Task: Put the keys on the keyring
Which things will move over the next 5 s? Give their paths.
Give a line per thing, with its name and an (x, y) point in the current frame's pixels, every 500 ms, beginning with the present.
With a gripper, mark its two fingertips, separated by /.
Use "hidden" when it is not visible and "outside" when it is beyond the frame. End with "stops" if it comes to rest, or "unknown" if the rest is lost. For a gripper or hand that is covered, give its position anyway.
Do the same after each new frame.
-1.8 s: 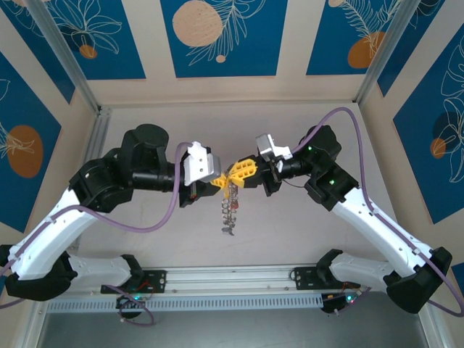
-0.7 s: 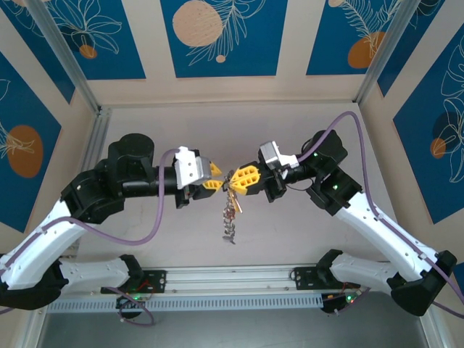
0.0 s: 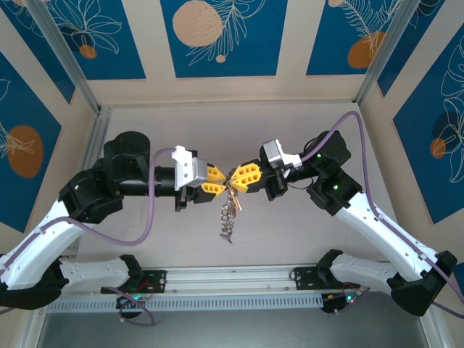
metal keyring disc with keys: (229, 203) (229, 202) (228, 201) (228, 189) (229, 187) (228, 188) (225, 188) (222, 188) (227, 214) (235, 234) (240, 236)
robot's left gripper: (224, 179)/(225, 187) (229, 181)/(229, 184) (227, 179)/(227, 179) (224, 171)/(224, 171) (223, 169)/(223, 169) (222, 170)/(222, 170) (219, 170)/(220, 170) (219, 168)/(219, 168) (220, 164)/(220, 164) (213, 157)/(213, 157) (217, 175)/(229, 187)
robot's right gripper: (231, 181)/(231, 181) (231, 181)/(231, 181) (231, 183)/(228, 173) (238, 171)/(239, 158) (231, 167)/(233, 158) (230, 169)/(230, 169) (229, 169)/(229, 169) (229, 170)/(229, 169) (233, 173)/(234, 165) (239, 174)/(245, 165) (266, 172)/(280, 171)

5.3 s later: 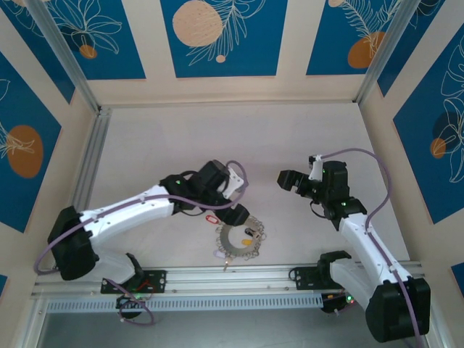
metal keyring disc with keys: (240, 236) (240, 236) (239, 237) (239, 237) (241, 233) (245, 223) (242, 214) (232, 201) (230, 199) (232, 196) (232, 194)
robot's left gripper: (230, 203)/(246, 216) (249, 222)/(265, 232) (251, 234)/(262, 240) (254, 239)/(261, 243) (260, 241)/(260, 241) (255, 221)/(255, 221) (236, 194)/(236, 194) (233, 184)/(233, 184) (235, 181)/(235, 181) stops
robot's right gripper: (280, 175)/(298, 180) (295, 177)/(314, 185) (291, 177)/(312, 183) (291, 178)/(312, 183) (290, 179)/(311, 184) (288, 180)/(309, 184) (273, 192)/(290, 184) (252, 203)/(266, 188) (239, 202)/(255, 184) stops

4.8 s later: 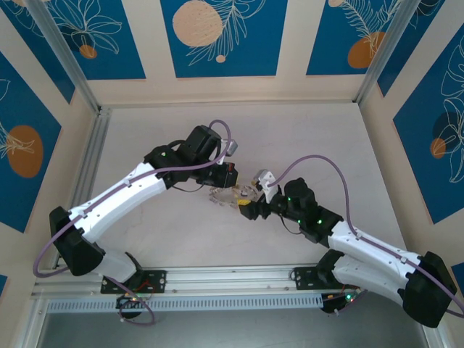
metal keyring disc with keys: (233, 194) (232, 194) (231, 194) (233, 194) (235, 181) (235, 184) (248, 201) (245, 209) (236, 208) (231, 207) (232, 206)
robot's left gripper: (236, 179)/(236, 179) (235, 178)/(236, 178) (236, 179)/(237, 179) (237, 179)/(237, 179) (237, 179)/(237, 179) (238, 185)/(238, 184) (233, 192)/(233, 192) (232, 196)/(232, 196) (230, 199)/(230, 199) (231, 195)/(231, 195) (231, 194)/(231, 194)
robot's right gripper: (238, 200)/(252, 183) (241, 200)/(255, 182) (240, 199)/(248, 186) (242, 191)/(245, 187) (245, 185)/(248, 181) (245, 188)/(249, 184) (250, 192)/(260, 180) (252, 197)/(265, 183) (253, 197)/(264, 185) (248, 213)/(254, 204) (239, 216)/(243, 209)

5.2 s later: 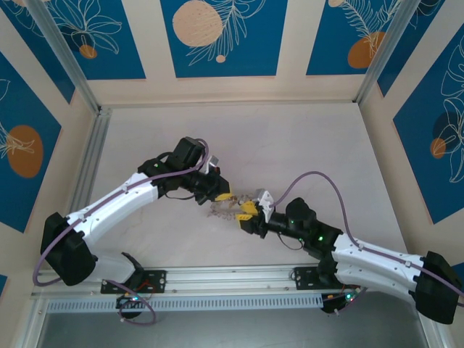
robot's right gripper: (236, 215)/(241, 207) (235, 206)/(240, 198) (232, 202)/(233, 200) (238, 195)/(238, 195) (239, 192)/(239, 192) (238, 194)/(242, 188) (241, 202)/(247, 192) (238, 205)/(242, 197) (237, 207)/(246, 193) (235, 203)/(240, 194) (232, 197)/(235, 192)

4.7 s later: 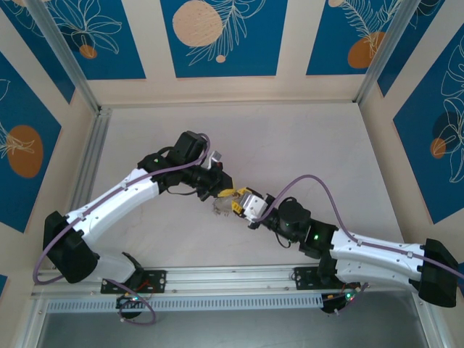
metal keyring disc with keys: (232, 203) (231, 202) (230, 200) (228, 198) (229, 198) (232, 202) (231, 208) (233, 212) (236, 214) (233, 210) (230, 206)
robot's left gripper: (235, 191)/(235, 191) (234, 191)/(234, 190) (235, 189)/(235, 189) (235, 188)/(235, 188) (235, 185)/(236, 185) (235, 186)/(238, 183) (220, 173)/(225, 169) (210, 179)/(213, 183) (217, 180)/(219, 188) (218, 196)/(222, 212) (214, 188)/(217, 198)
robot's right gripper: (233, 200)/(238, 192) (231, 199)/(236, 190) (233, 197)/(237, 190) (235, 192)/(236, 190) (237, 189)/(237, 189) (239, 192)/(239, 192) (239, 199)/(239, 199) (236, 200)/(236, 200) (234, 201)/(234, 201) (235, 195)/(235, 195) (235, 187)/(235, 187)

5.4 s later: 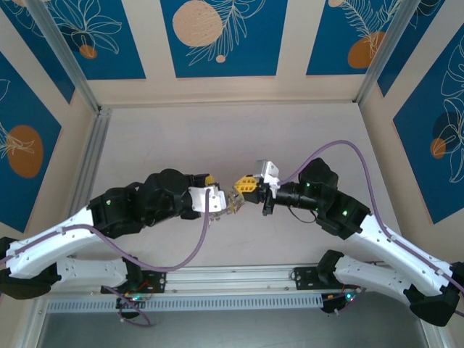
metal keyring disc with keys: (228, 202) (237, 202) (235, 200) (232, 198) (231, 201) (232, 199) (233, 198) (230, 202) (227, 206) (225, 207) (230, 205)
robot's left gripper: (213, 181)/(216, 192) (215, 181)/(217, 189) (229, 197)/(229, 204) (224, 192)/(225, 200) (224, 188)/(225, 196) (231, 187)/(231, 195) (220, 174)/(222, 184) (210, 166)/(215, 182) (222, 179)/(223, 192) (222, 178)/(223, 187) (224, 186)/(224, 186)
robot's right gripper: (235, 186)/(235, 186) (234, 183)/(234, 183) (233, 180)/(233, 180) (232, 180)/(232, 180) (232, 177)/(232, 177) (231, 176)/(231, 176) (231, 177)/(231, 177) (228, 182)/(228, 182) stops

